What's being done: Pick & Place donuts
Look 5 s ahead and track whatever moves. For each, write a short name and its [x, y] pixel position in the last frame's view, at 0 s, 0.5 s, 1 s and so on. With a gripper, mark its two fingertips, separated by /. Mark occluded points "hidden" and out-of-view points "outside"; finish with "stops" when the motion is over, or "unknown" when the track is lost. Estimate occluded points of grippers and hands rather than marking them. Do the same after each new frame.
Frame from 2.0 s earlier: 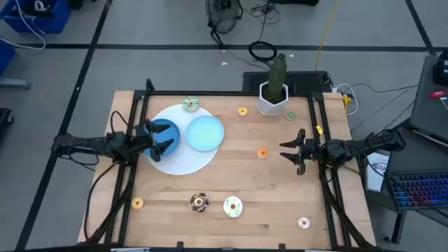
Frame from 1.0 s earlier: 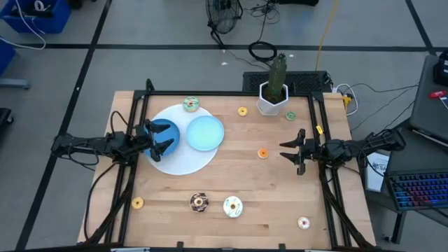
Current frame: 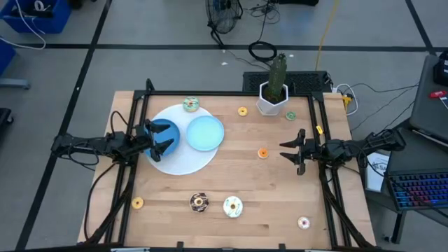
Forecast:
small green donut: [290, 115] [290, 115] [290, 115] hidden hidden hidden hidden hidden hidden [270, 128] [250, 134]
robot's right gripper: [280, 152]/[280, 145] [280, 152]/[280, 145] [282, 139]/[285, 132] [288, 123]/[294, 117] [287, 119]/[296, 113] [286, 119]/[295, 114] [288, 117]/[296, 113] [288, 118]/[293, 115] [289, 128]/[292, 125] [279, 130]/[280, 129] [249, 137]/[249, 137]

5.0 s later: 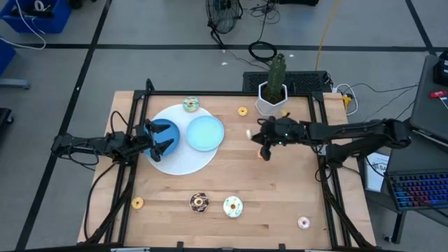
small green donut: [250, 134] [217, 128] [199, 111] [200, 104] [209, 121] [212, 129] [210, 131] stops
robot's right gripper: [249, 137]/[249, 137] [219, 129]/[219, 129] [204, 113]/[204, 113] [206, 106]/[206, 106] [213, 126]/[213, 126] [216, 131]/[216, 131] [213, 132]/[214, 126] [226, 119]/[230, 111] [236, 113]/[240, 107] [236, 116]/[241, 110] [239, 116]/[243, 110]

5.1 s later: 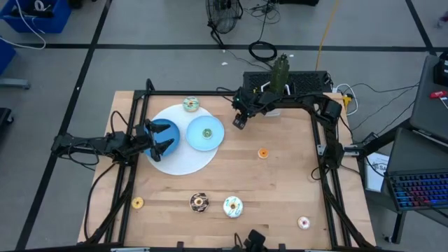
robot's right gripper: [239, 116]/[243, 110] [240, 115]/[241, 114] [235, 123]/[235, 121] [240, 115]/[245, 108] [240, 112]/[244, 106] [239, 114]/[241, 110] [234, 119]/[234, 119] [228, 112]/[231, 107] [225, 116]/[230, 108] [226, 114]/[230, 109] [226, 112]/[227, 111]

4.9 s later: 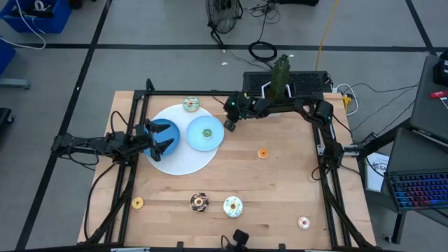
small yellow donut: hidden hidden [221, 153] [221, 154] [221, 150] [220, 150] [220, 151] [220, 149] [220, 147] [218, 143] [199, 124]
robot's left gripper: [171, 126]/[175, 139] [171, 126]/[175, 139] [170, 124]/[173, 137] [170, 122]/[174, 132] [182, 127]/[186, 142] [211, 130]/[213, 146] [217, 141]/[218, 158] [218, 135]/[220, 151] [220, 143]/[220, 149] [215, 139]/[215, 139] [197, 124]/[197, 124]
robot's right gripper: [227, 113]/[228, 112] [225, 125]/[225, 124] [218, 150]/[218, 150] [219, 151]/[219, 151] [218, 145]/[218, 145] [217, 147]/[217, 147] [218, 143]/[218, 143] [217, 145]/[217, 144] [217, 144]/[217, 144] [217, 143]/[217, 142] [217, 145]/[218, 140]

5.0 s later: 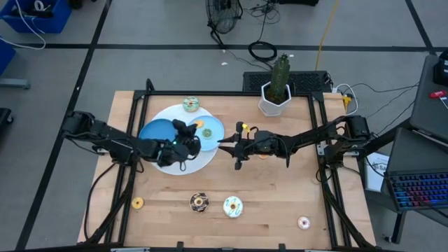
robot's left gripper: [197, 124]/[197, 124] [196, 126]/[196, 126] [197, 134]/[197, 136] [197, 133]/[198, 136] [193, 129]/[197, 139] [186, 123]/[192, 134] [173, 122]/[178, 132] [170, 127]/[175, 136] stops
robot's right gripper: [217, 145]/[218, 140] [218, 144]/[218, 140] [219, 141]/[219, 136] [219, 143]/[219, 135] [218, 144]/[220, 134] [237, 137]/[239, 127] [258, 141]/[262, 132] [259, 144]/[262, 135] [262, 149]/[265, 140] [262, 157]/[265, 147] [261, 159]/[264, 148]

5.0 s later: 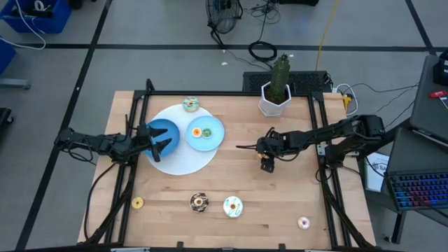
small orange donut: [262, 153] [262, 152] [262, 152] [262, 151] [262, 150] [259, 149] [255, 146] [247, 143] [240, 139] [234, 135] [232, 131]
robot's right gripper: [261, 159]/[264, 148] [260, 157]/[263, 147] [262, 156]/[266, 146] [261, 155]/[265, 144] [260, 154]/[264, 144] [258, 152]/[261, 145] [252, 150]/[255, 143] [244, 146]/[247, 140] [236, 142]/[238, 135] [231, 138]/[233, 130] [228, 134]/[230, 126]

